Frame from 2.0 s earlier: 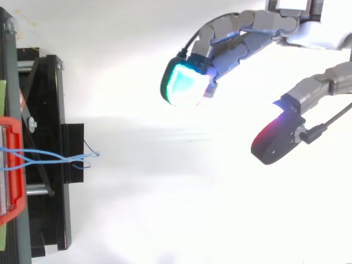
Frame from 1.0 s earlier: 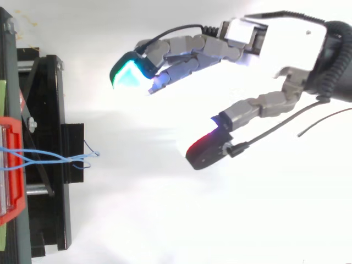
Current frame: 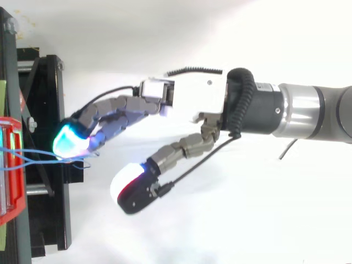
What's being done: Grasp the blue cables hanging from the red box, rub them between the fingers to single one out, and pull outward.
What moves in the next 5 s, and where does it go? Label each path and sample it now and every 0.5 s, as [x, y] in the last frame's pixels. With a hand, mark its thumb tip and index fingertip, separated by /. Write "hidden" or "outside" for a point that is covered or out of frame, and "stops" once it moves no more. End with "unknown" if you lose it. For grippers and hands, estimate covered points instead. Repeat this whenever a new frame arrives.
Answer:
blue cable: [56, 156] [62, 169] [72, 174] [73, 164] [72, 152] [73, 138] [74, 128] [73, 124] [71, 124] [68, 133] [64, 140]
blue cable: [55, 161] [62, 175] [66, 177] [67, 168] [67, 157] [67, 142] [67, 130] [66, 127] [65, 127] [61, 136] [58, 143]
blue cable: [49, 162] [57, 175] [62, 177] [62, 169] [61, 159] [61, 146] [61, 136] [61, 133] [59, 132] [56, 139] [53, 145]
robot hand with glowing fingertips: [118, 201]/[65, 156] [119, 234]/[67, 199] [104, 229]/[82, 216] [101, 215]/[86, 204] [101, 199]/[88, 186] [99, 181]/[89, 165] [96, 168]/[87, 148] [94, 166]/[85, 141] [91, 158]/[83, 131] [85, 150]/[79, 123] [80, 142]/[76, 114]

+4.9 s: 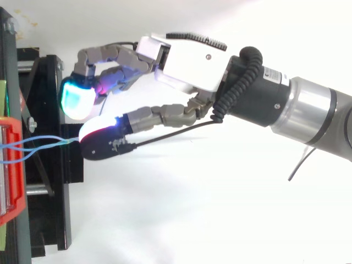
blue cable: [65, 140] [62, 137] [55, 141] [57, 155] [59, 155] [60, 153] [61, 153] [62, 153] [63, 155] [64, 158] [67, 163]
blue cable: [58, 144] [57, 143] [49, 150] [52, 160] [54, 161] [55, 159] [56, 159] [56, 160] [57, 162] [58, 165] [59, 170]
blue cable: [53, 145] [52, 145] [46, 151] [48, 161] [50, 162] [51, 160] [51, 160] [52, 161] [52, 163] [53, 165] [55, 170]
robot hand with glowing fingertips: [81, 144]/[76, 117] [79, 132]/[76, 104] [68, 146]/[60, 118] [67, 170]/[52, 149] [71, 182]/[56, 164] [74, 178]/[64, 161] [77, 173]/[68, 158] [77, 179]/[67, 164] [79, 185]/[70, 172] [81, 191]/[71, 179] [83, 197]/[73, 186]

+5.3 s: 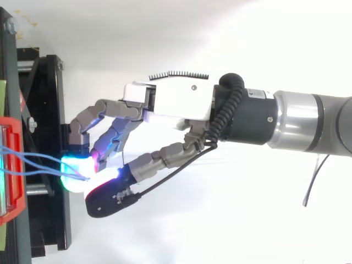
blue cable: [69, 167] [70, 171] [73, 175] [76, 179] [79, 181] [79, 182] [79, 183] [79, 184] [79, 187] stops
blue cable: [61, 173] [62, 177] [64, 177] [66, 177] [67, 178] [67, 178] [67, 180] [67, 180] [67, 182] stops
blue cable: [56, 173] [57, 177] [58, 177] [60, 177] [61, 177] [61, 177] [61, 178] [61, 179] stops
robot hand with glowing fingertips: [86, 201]/[76, 190] [89, 208]/[82, 197] [93, 213]/[89, 200] [97, 219]/[96, 203] [100, 222]/[101, 205] [101, 222]/[101, 205] [101, 223]/[99, 206] [95, 215]/[98, 206] [99, 220]/[98, 207] [101, 222]/[98, 207] [97, 218]/[98, 207]

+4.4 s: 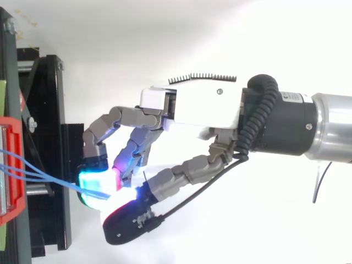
blue cable: [79, 189] [79, 188] [79, 187] [79, 190] [79, 194] [79, 197] [79, 197] [79, 197] stops
blue cable: [67, 184] [67, 184] [67, 183] [67, 187] [66, 191] [66, 195] [66, 195] [66, 196] [65, 196] [65, 197] [65, 194]
blue cable: [61, 183] [61, 182] [61, 181] [60, 185] [59, 190] [58, 195] [58, 195] [58, 195] [57, 197] [56, 197] [58, 194]
robot hand with glowing fingertips: [102, 223]/[98, 207] [98, 219]/[98, 207] [93, 215]/[98, 207] [97, 218]/[97, 208] [103, 224]/[96, 209] [109, 229]/[96, 211] [106, 228]/[96, 211] [102, 228]/[96, 211] [98, 226]/[93, 210] [97, 223]/[93, 208] [101, 228]/[96, 210]

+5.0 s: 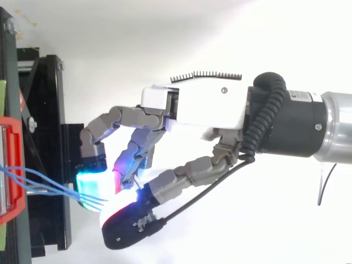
blue cable: [79, 194] [80, 198] [81, 201] [83, 202] [85, 197] [86, 200] [88, 205] [89, 203] [90, 201] [98, 184] [110, 158]
blue cable: [65, 194] [65, 196] [65, 198] [65, 199] [64, 198] [64, 197] [64, 196] [63, 194] [63, 193] [61, 180] [58, 159]
blue cable: [58, 194] [58, 195] [57, 196] [57, 197] [57, 197] [57, 196] [57, 196] [57, 194] [56, 193] [54, 183] [49, 168]
robot hand with glowing fingertips: [101, 228]/[96, 210] [103, 230]/[98, 210] [104, 233]/[99, 210] [103, 233]/[101, 210] [99, 230]/[101, 210] [103, 231]/[101, 210] [109, 229]/[102, 208] [105, 226]/[103, 208] [101, 222]/[105, 208] [110, 205]/[117, 194] [129, 180]/[138, 170]

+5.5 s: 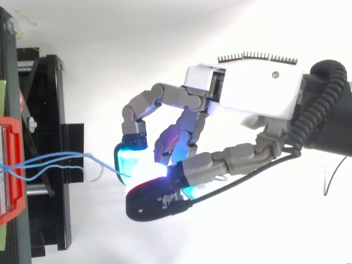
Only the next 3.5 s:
blue cable: [112, 169] [110, 175] [110, 176] [113, 196] [116, 216] stops
robot hand with glowing fingertips: [127, 198]/[136, 185] [123, 204]/[131, 190] [123, 205]/[131, 191] [127, 224]/[135, 212] [132, 244]/[139, 233] [134, 246]/[141, 235] stops

